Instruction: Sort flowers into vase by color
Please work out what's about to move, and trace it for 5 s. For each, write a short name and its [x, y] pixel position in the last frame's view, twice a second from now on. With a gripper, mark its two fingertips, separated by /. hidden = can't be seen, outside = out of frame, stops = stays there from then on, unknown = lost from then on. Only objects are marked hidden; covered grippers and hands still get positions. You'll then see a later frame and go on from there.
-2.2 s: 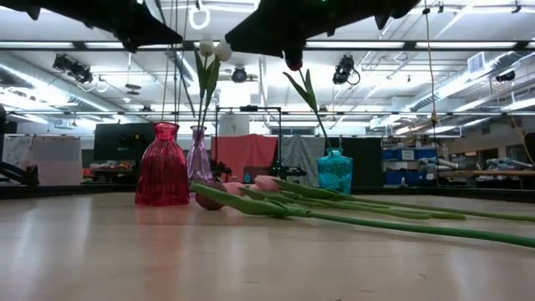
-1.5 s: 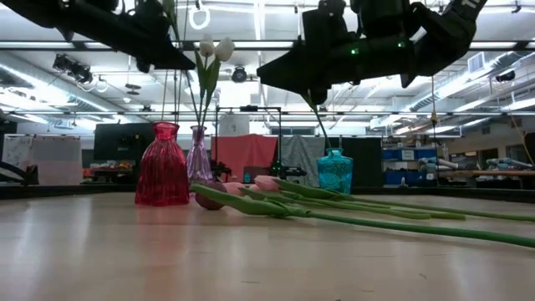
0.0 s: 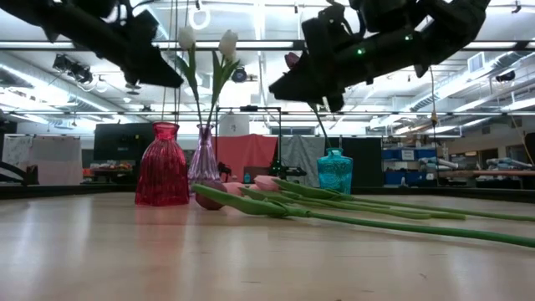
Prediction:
dark red tulip: [322, 194] [322, 194] [322, 194] [322, 194] [322, 194] [320, 175] [348, 76] [352, 62] [334, 74] [326, 85] [325, 95]
robot's left gripper: [179, 86]/[183, 82] [184, 83]/[185, 76] stops
robot's right gripper: [269, 90]/[275, 97] [310, 145]/[316, 148] [306, 188]/[314, 188] [303, 172]/[310, 170] [304, 206]/[310, 203] [313, 174]/[313, 174] [338, 76]/[338, 76] [349, 59]/[349, 59] [328, 66]/[328, 66] [324, 78]/[324, 78] [320, 79]/[320, 80]

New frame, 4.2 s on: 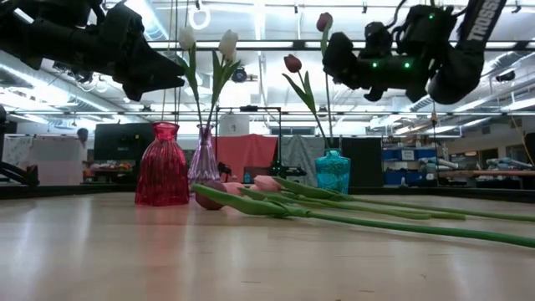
dark red tulip: [327, 79] [325, 89] [324, 99] [322, 110] stops
pink tulip: [359, 199] [359, 199] [359, 199] [359, 199] [359, 199] [359, 199] [318, 140] [266, 67] [250, 46] [244, 37] [240, 34]
robot's left gripper: [184, 82]/[184, 72] [184, 82]/[185, 72] [184, 83]/[184, 73] [182, 88]/[182, 79] [184, 81]/[184, 71] [184, 80]/[183, 70] [184, 80]/[183, 69] [193, 75]/[190, 61] [224, 54]/[218, 38] [255, 44]/[252, 32] [253, 40]/[253, 40]
robot's right gripper: [324, 69]/[324, 69] [324, 78]/[324, 78] [320, 89]/[322, 90] [323, 130]/[330, 131] [326, 157]/[329, 158] [352, 203]/[354, 200] [345, 199]/[346, 199] [275, 81]/[275, 81] [234, 10]/[234, 11] [233, 11]/[234, 12] [232, 14]/[235, 19]

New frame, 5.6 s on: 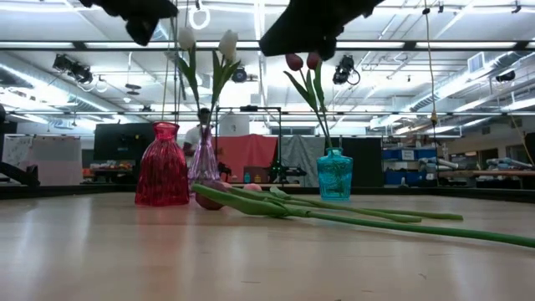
pink tulip: [173, 21] [163, 46] [161, 82] [168, 105] stops
pink tulip: [333, 204] [333, 204] [333, 204] [333, 204] [333, 204] [324, 195] [305, 159] [250, 40] [227, 28] [228, 29] [214, 26]
pink tulip: [299, 203] [299, 203] [299, 203] [299, 203] [299, 203] [307, 201] [313, 200] stops
robot's left gripper: [177, 14]/[177, 14] [168, 52]/[168, 52] [168, 76]/[165, 71] [146, 88]/[142, 81] [142, 48]/[130, 34] [138, 47]/[124, 34] [167, 25]/[158, 11] [186, 24]/[180, 11] [220, 45]/[218, 33] [237, 35]/[236, 28] [232, 37]/[232, 37]
robot's right gripper: [261, 44]/[265, 51] [263, 49]/[267, 56] [286, 104]/[291, 110] [291, 111]/[297, 118] [294, 175]/[302, 176] [288, 207]/[295, 206] [294, 166]/[294, 166] [230, 4]/[230, 5] outside outside [210, 12]/[214, 19]

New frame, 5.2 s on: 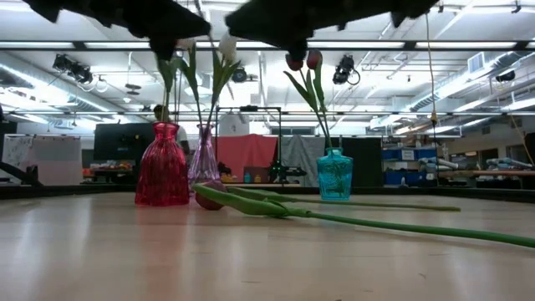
pink tulip: [206, 23] [166, 26] [162, 42] [164, 64] [166, 74] stops
pink tulip: [313, 200] [313, 200] [313, 200] [313, 200] [313, 200] [313, 200] [313, 200] [313, 200] [313, 200] [308, 184] [284, 105]
robot's left gripper: [211, 29]/[211, 29] [160, 17]/[160, 17] [158, 46]/[158, 46] [164, 78]/[162, 75] [135, 71]/[127, 62] [134, 69]/[123, 58] [137, 85]/[128, 78] [141, 82]/[132, 74] [142, 79]/[133, 71] [142, 79]/[133, 71] [153, 41]/[142, 29]
robot's right gripper: [225, 22]/[229, 31] [254, 61]/[258, 69] [254, 60]/[258, 68] [254, 60]/[258, 68] [275, 94]/[279, 99] [279, 144]/[284, 146] [289, 179]/[293, 179] [296, 191]/[299, 189] [304, 204]/[307, 202] [314, 208]/[314, 208] [298, 126]/[298, 126]

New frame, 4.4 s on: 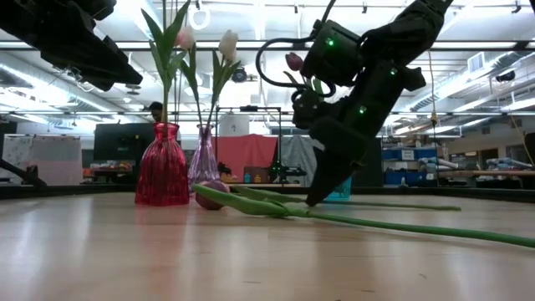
pink tulip: [166, 74] [166, 74] [166, 74] [175, 75] [194, 82] [197, 87] stops
pink tulip: [313, 200] [289, 121] [265, 42] [236, 13] [232, 17] [232, 17] [186, 10] [158, 16] [148, 32] [150, 54] [152, 77]
robot's left gripper: [142, 80]/[133, 72] [149, 48]/[138, 37] outside [214, 32]/[211, 23] [234, 18]/[232, 6] [236, 6]/[236, 5] [201, 7]/[201, 7] [155, 12]/[155, 11] [165, 53]/[165, 53] [166, 94]/[165, 93] [157, 90]/[154, 84]
robot's right gripper: [312, 207]/[313, 207] [303, 158]/[303, 158] outside outside outside outside outside [255, 8]/[258, 20] [254, 4]/[257, 16] [254, 6]/[257, 18] [258, 16]/[261, 28]

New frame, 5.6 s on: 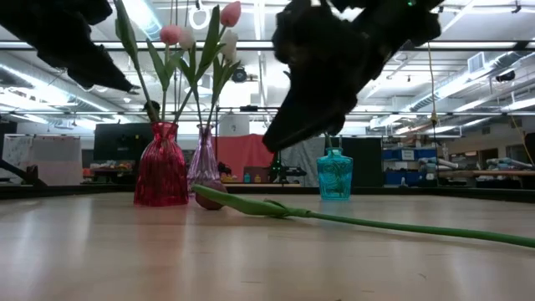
dark red tulip: [339, 218] [339, 218] [339, 218] [339, 221] [325, 162] [337, 90] [324, 61] [312, 57] [308, 68] [309, 88] [316, 98]
robot's left gripper: [132, 88]/[125, 79] [124, 79]/[119, 72] [126, 73]/[122, 67] [125, 74]/[122, 67] [124, 74]/[121, 67] [123, 90]/[119, 84] [130, 56]/[126, 50] [130, 53]/[125, 47] stops
robot's right gripper: [267, 140]/[271, 147] [280, 150]/[282, 156] [307, 191]/[307, 192] [312, 236]/[312, 232] [319, 193]/[319, 193] [344, 94]/[344, 94] [324, 46]/[324, 46] [308, 51]/[308, 51] [311, 58]/[311, 59] [304, 84]/[304, 84] [320, 104]/[322, 104]

